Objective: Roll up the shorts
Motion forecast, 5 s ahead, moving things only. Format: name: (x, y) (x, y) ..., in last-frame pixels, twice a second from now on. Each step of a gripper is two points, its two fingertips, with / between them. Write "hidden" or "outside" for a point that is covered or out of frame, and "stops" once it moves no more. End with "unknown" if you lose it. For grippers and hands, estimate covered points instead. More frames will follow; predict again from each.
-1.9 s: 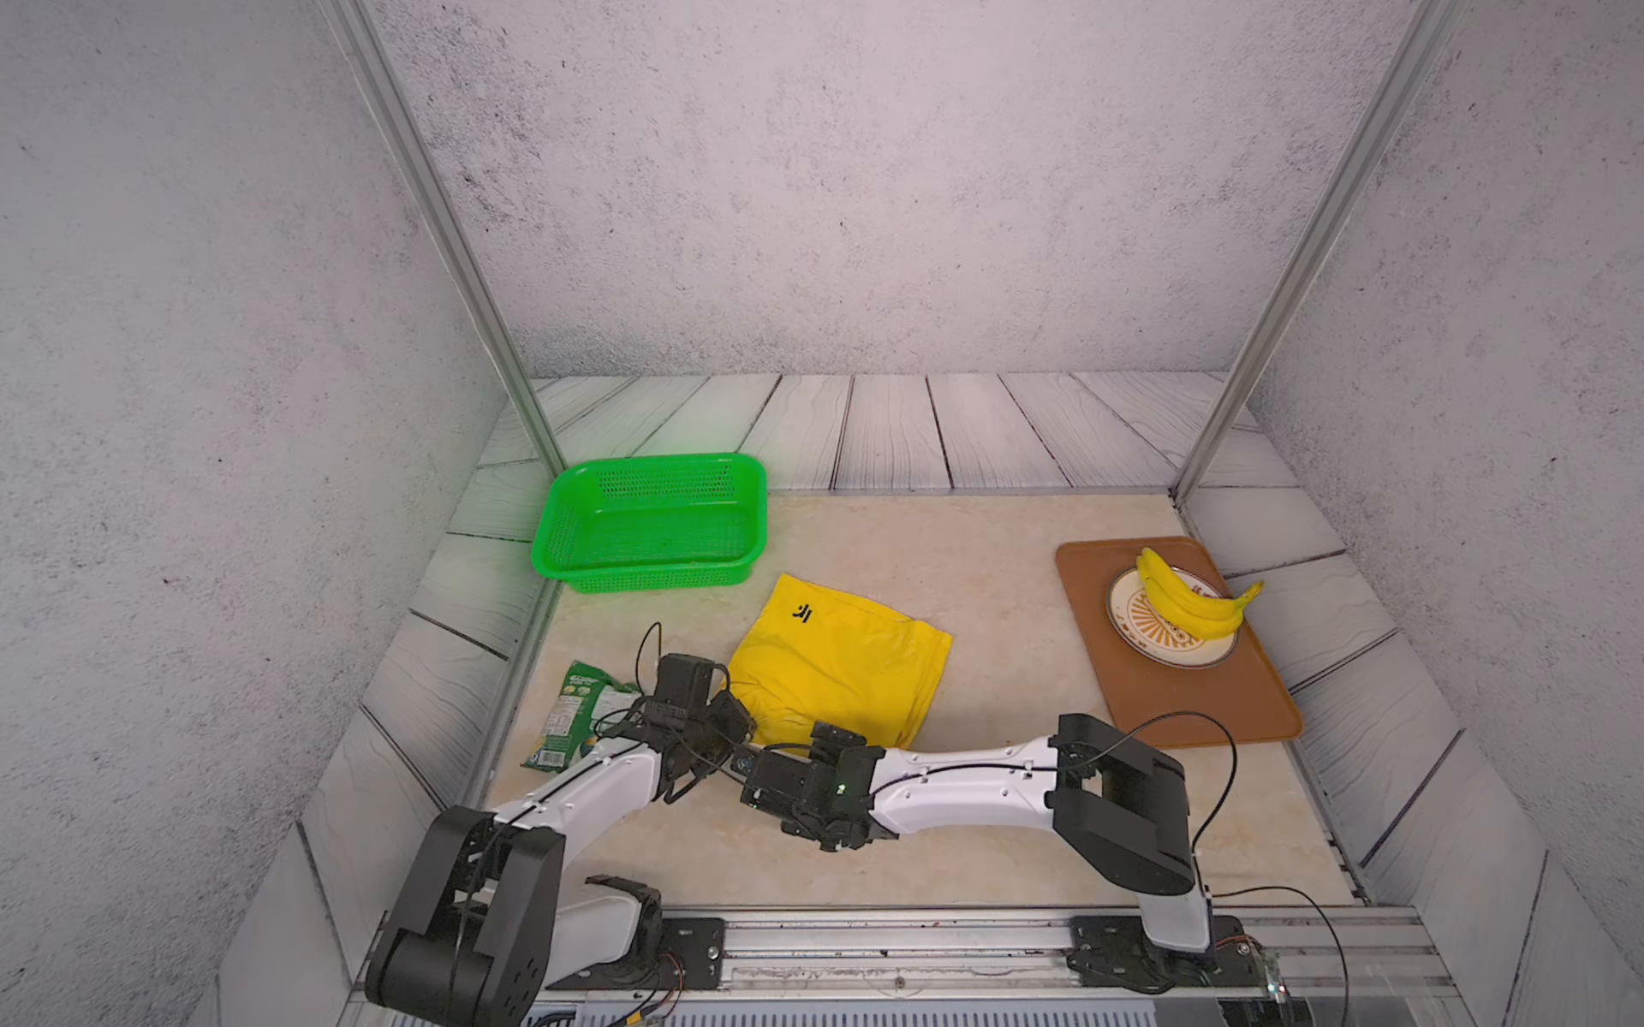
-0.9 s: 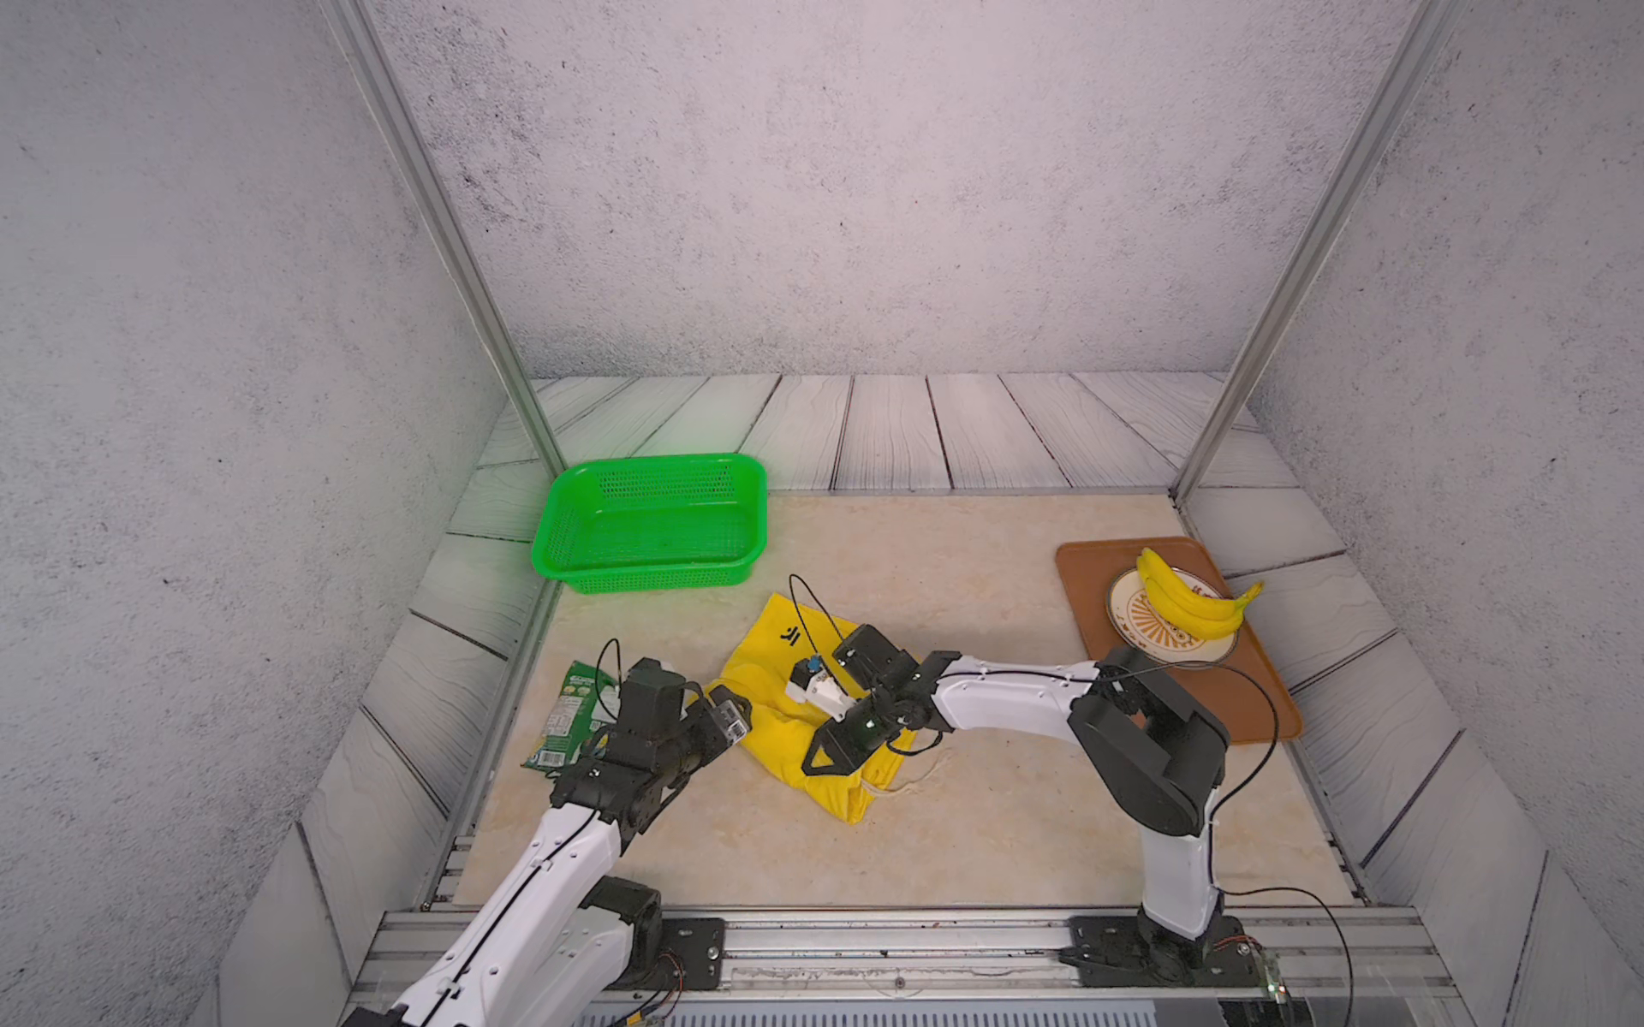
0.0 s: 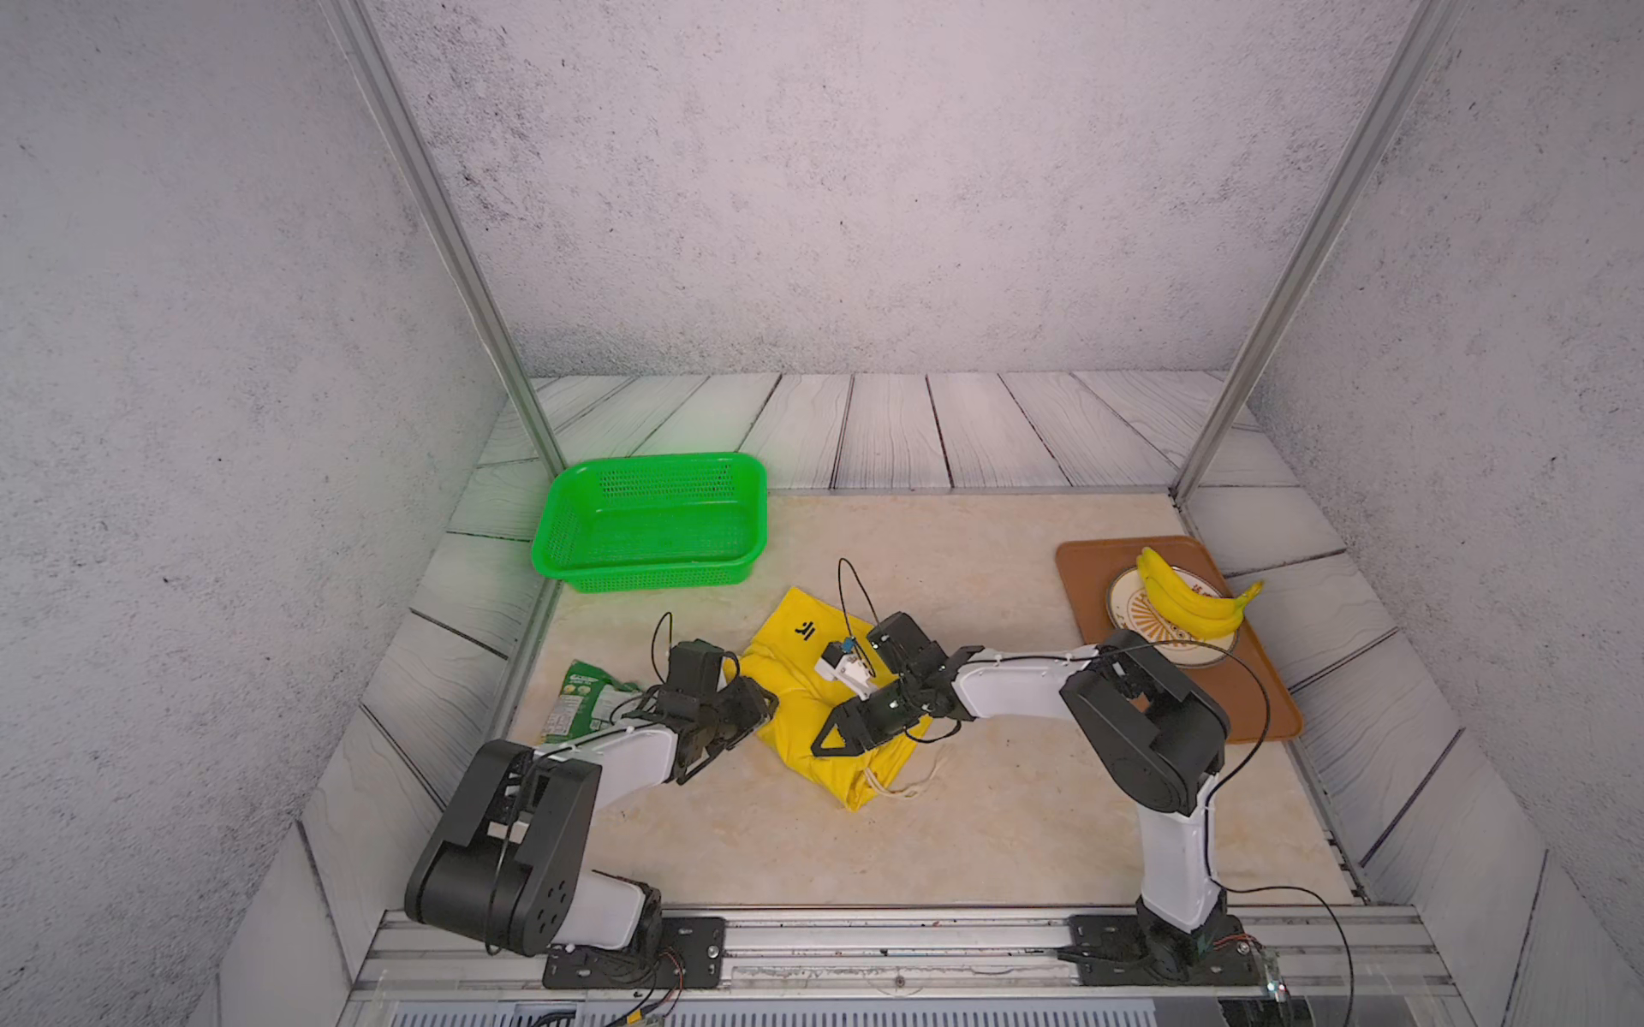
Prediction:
robot's left gripper: (756, 716)/(774, 702) (758, 714)/(770, 705) (756, 719)/(767, 710) (755, 721)/(765, 712) (729, 722)/(769, 687) (724, 730)/(766, 693) (752, 703)/(787, 671) (787, 676)/(789, 675) (783, 692)/(785, 690) stops
robot's right gripper: (813, 755)/(829, 748) (846, 765)/(891, 720) (807, 808)/(837, 738) (826, 770)/(836, 740) (823, 765)/(827, 759) (816, 750)/(820, 749) (823, 736)/(828, 735) (830, 732)/(844, 728) (883, 733)/(915, 713) (832, 769)/(867, 711) (840, 764)/(864, 708)

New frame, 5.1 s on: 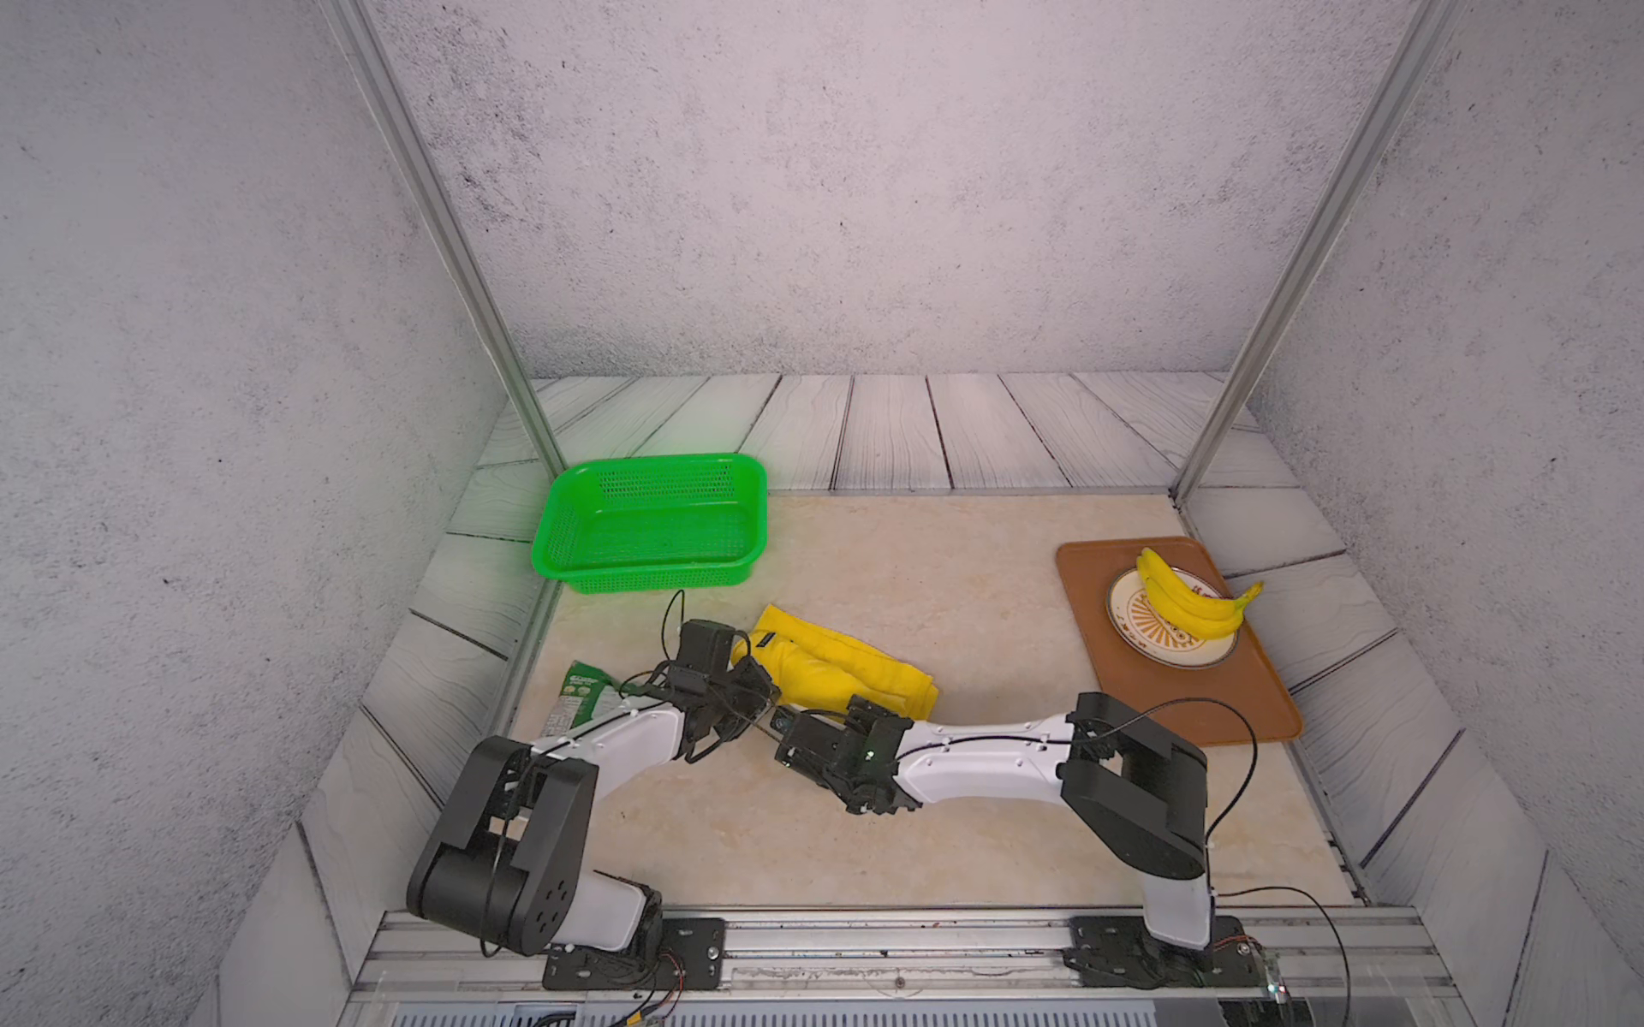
yellow shorts: (843, 668) (825, 678) (809, 716) (814, 714) (820, 712) (821, 711) (819, 711) (818, 702) (815, 688) (813, 673) (788, 617)
robot's left gripper: (776, 694)/(778, 693) (747, 710)/(778, 679) (732, 726)/(769, 693) (749, 722)/(786, 693) (770, 710)/(805, 689) (773, 708)/(808, 688) (772, 707)/(806, 688) (774, 706)/(807, 687) (748, 679)/(791, 654) (764, 677)/(806, 657) (816, 649)/(819, 647)
robot's right gripper: (843, 755)/(864, 708) (842, 729)/(853, 715) (813, 757)/(823, 753) (812, 748)/(820, 752) (834, 732)/(861, 737) (846, 723)/(882, 729) (818, 703)/(842, 724) (819, 712)/(833, 722) (828, 716)/(830, 718) (829, 674)/(830, 675) (831, 682)/(833, 684)

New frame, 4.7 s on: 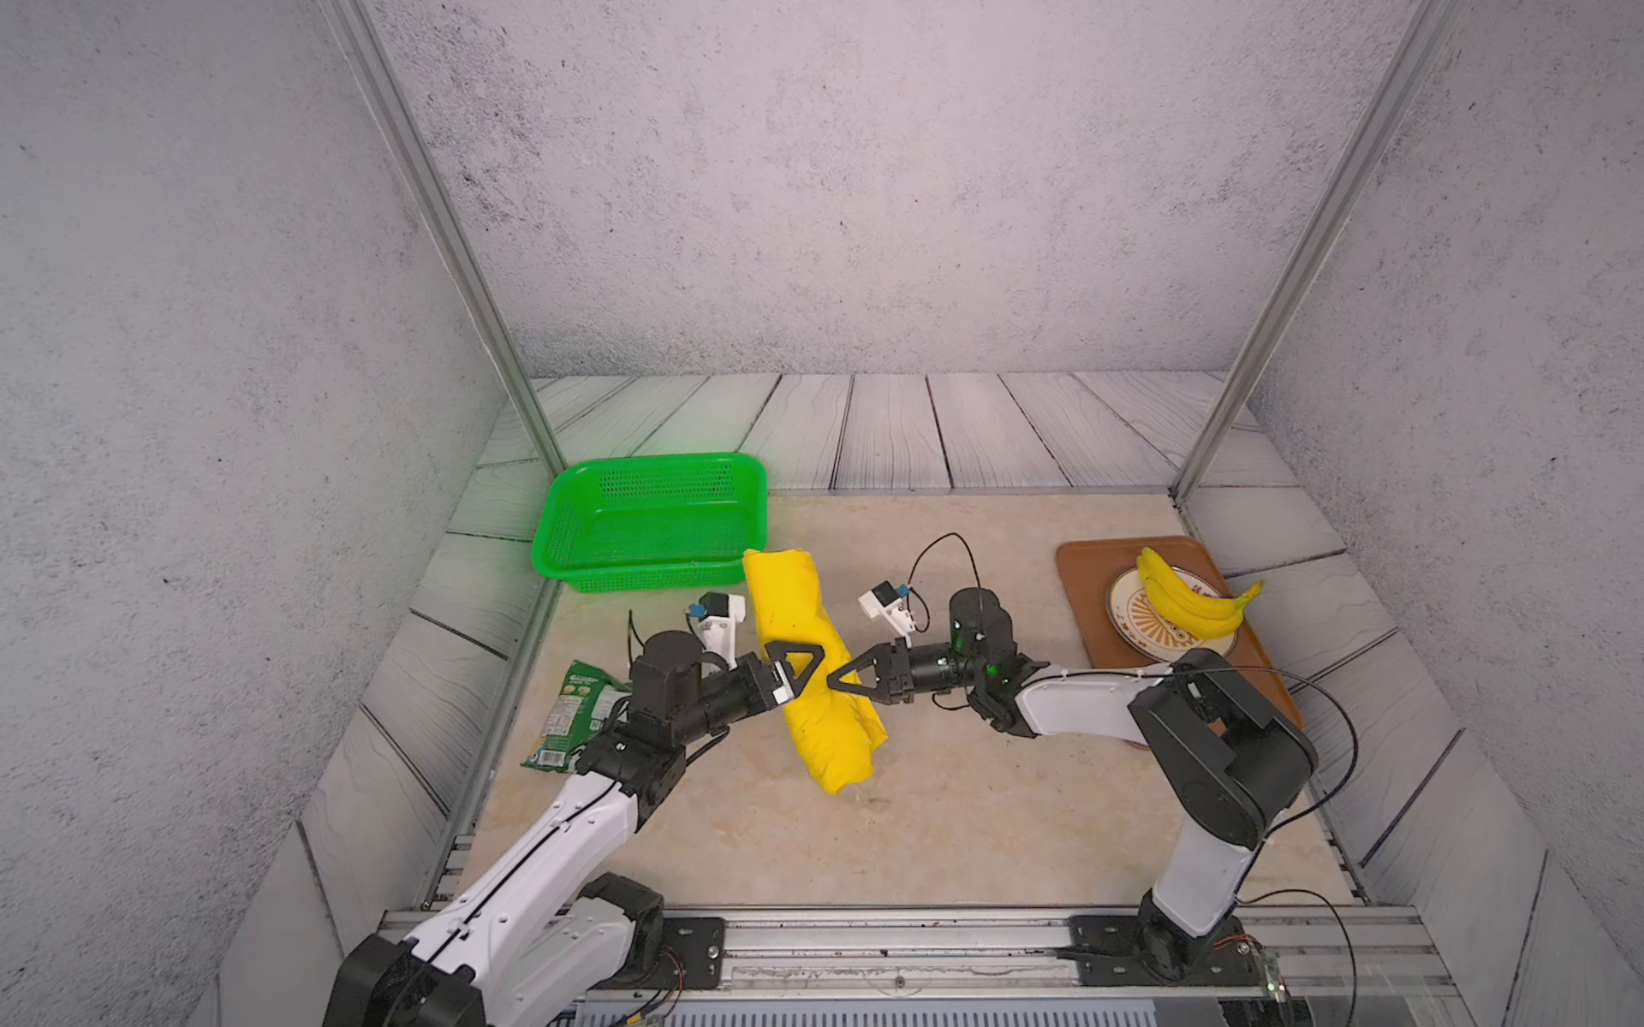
yellow shorts: (812, 668) (772, 583) (732, 499) (677, 437) (658, 474) (663, 523) (660, 538) stops
robot's left gripper: (787, 665)/(821, 649) (813, 634)/(820, 630) (749, 507)/(756, 501) (668, 413)/(672, 404) (658, 495)/(659, 487) (660, 539)/(665, 509) (632, 572)/(645, 518) (602, 561)/(632, 503) (582, 621)/(645, 584) (567, 656)/(633, 629) (612, 640)/(675, 629)
robot's right gripper: (829, 683)/(829, 684) (837, 679)/(842, 681) (907, 725)/(919, 719) (930, 748)/(946, 743) (923, 741)/(941, 737) (915, 717)/(932, 711) (925, 713)/(943, 706) (922, 661)/(959, 656) (1010, 590)/(1077, 599) (1101, 628)/(1173, 641) (1089, 639)/(1157, 649)

